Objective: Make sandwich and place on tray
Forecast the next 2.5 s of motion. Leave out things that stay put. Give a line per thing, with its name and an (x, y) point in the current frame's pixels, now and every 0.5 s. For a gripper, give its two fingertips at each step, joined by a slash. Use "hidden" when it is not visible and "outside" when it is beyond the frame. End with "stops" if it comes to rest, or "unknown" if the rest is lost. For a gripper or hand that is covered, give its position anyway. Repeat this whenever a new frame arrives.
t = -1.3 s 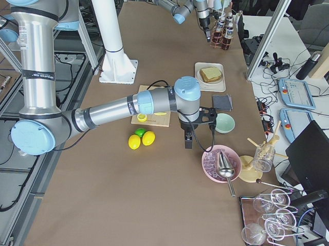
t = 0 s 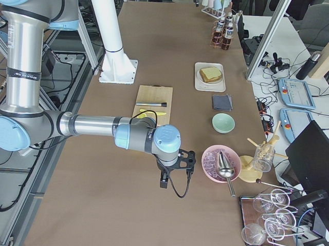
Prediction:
robot's left gripper: (193, 4)/(196, 8) outside/(190, 0) outside stops
robot's right gripper: (168, 164)/(165, 183) (169, 165)/(167, 184) (171, 163)/(169, 183) (178, 160)/(175, 180) stops

